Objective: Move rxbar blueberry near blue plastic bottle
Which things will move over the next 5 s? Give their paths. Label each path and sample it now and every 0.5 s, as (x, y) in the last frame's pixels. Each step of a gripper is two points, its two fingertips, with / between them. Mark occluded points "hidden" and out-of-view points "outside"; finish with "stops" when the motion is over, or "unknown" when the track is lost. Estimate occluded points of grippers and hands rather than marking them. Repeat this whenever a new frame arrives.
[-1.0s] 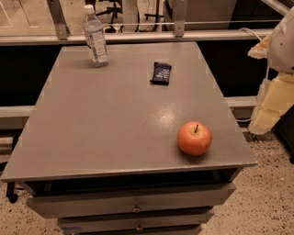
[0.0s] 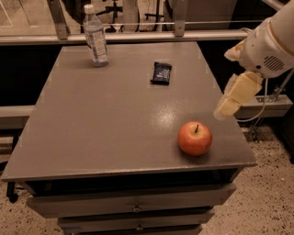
dark blue snack bar: (161, 73) (161, 73) (161, 73) (161, 73) (161, 73) (161, 73) (161, 73) (161, 73) (161, 73) (143, 67) (125, 61)
robot gripper: (218, 117)/(223, 104) (188, 94)/(191, 84) (166, 81)/(170, 73) (151, 74)/(156, 66) (144, 74)/(150, 65) (141, 77)/(149, 67) (143, 73)/(151, 65) (148, 65)/(152, 60) (153, 58)/(154, 55) (136, 51)/(137, 48) (119, 44)/(119, 40)

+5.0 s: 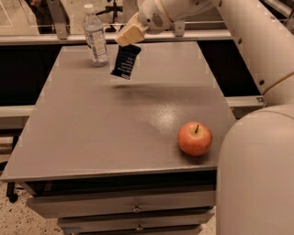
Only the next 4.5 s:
dark blue snack bar: (125, 61) (110, 59) (103, 59) (101, 60) (104, 61) (107, 62) (111, 65) (114, 68) stops
robot gripper: (119, 44)/(119, 40) (103, 41)/(103, 38) (96, 42)/(95, 39) (95, 44)/(94, 41) (102, 45)/(101, 41) (108, 46)/(108, 42) (112, 48)/(112, 42) (116, 51)/(116, 43) (125, 53)/(125, 44) (142, 53)/(142, 45)

